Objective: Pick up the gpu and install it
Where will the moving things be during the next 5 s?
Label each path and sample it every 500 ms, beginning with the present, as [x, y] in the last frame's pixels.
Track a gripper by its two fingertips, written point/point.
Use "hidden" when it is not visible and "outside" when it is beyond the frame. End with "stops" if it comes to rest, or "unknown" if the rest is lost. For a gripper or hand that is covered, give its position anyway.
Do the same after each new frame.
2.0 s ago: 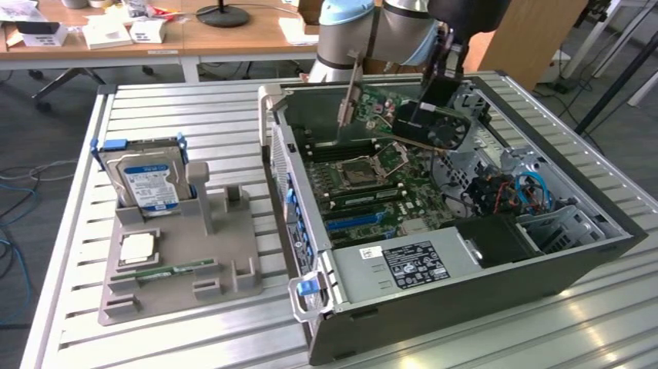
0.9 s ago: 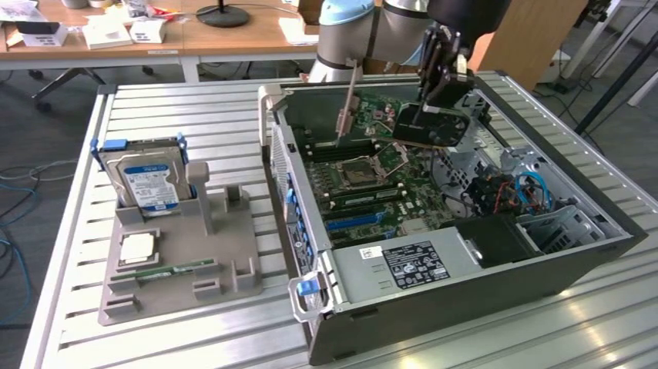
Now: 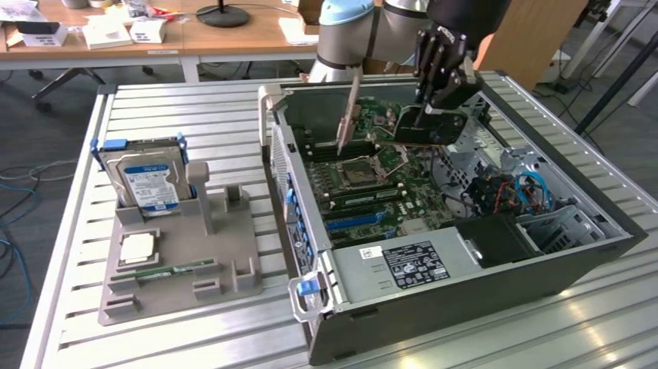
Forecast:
green graphics card: [402, 121] [401, 123] [401, 124] [401, 125] [401, 126] [401, 126] [399, 128] [398, 129] [398, 130] stops

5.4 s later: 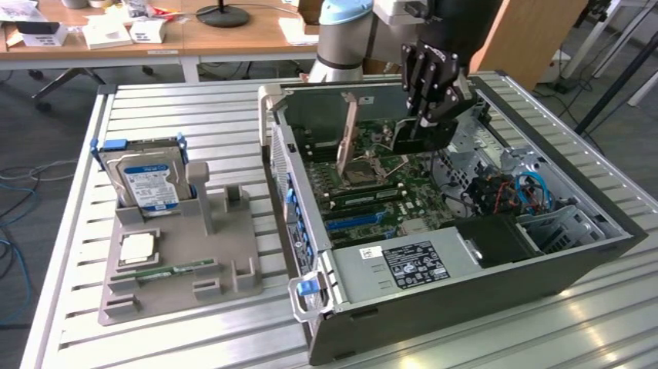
green graphics card: [394, 136] [392, 138] [392, 139] [391, 144] [389, 150] [387, 154] [387, 156] [387, 157] [385, 161] [384, 165] [383, 169]
gripper: [409, 129]/[415, 137] [407, 132]/[412, 140] [407, 132]/[412, 140] [406, 135]/[411, 143] [404, 141]/[409, 148] [402, 146]/[407, 153] [400, 149]/[405, 157] [400, 149]/[405, 157] [399, 154]/[403, 161] [397, 158]/[402, 166] [395, 163]/[400, 171]

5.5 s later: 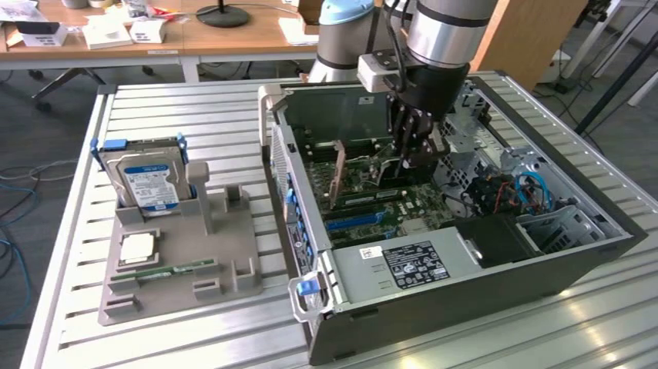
green graphics card: [381, 173] [381, 176] [380, 179] [379, 180] [378, 183] [378, 183] [377, 184] stops
gripper: [394, 167]/[398, 175] [393, 171]/[397, 178] [392, 172]/[397, 180] [391, 175]/[396, 182] [390, 177]/[395, 185] [390, 178]/[394, 185] [388, 178]/[392, 186] stops

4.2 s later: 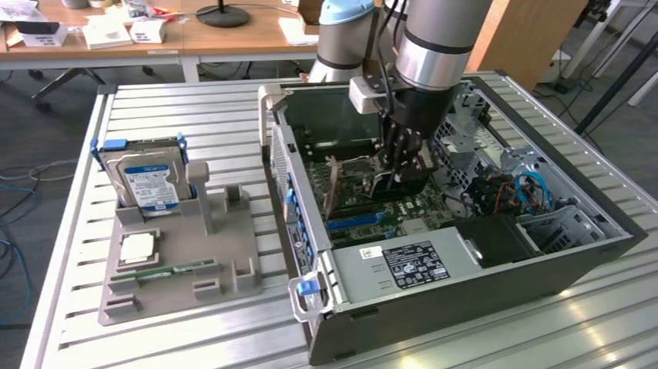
green graphics card: [374, 186] [374, 187] [374, 188] [373, 189] [372, 190] [371, 191] [369, 191] [368, 192] stops
gripper: [387, 180]/[391, 187] [386, 181]/[390, 189] [385, 183]/[389, 191] [385, 185]/[389, 192] [384, 185]/[388, 193] [380, 185]/[385, 193] [380, 186]/[384, 193] [379, 187]/[383, 194] stops

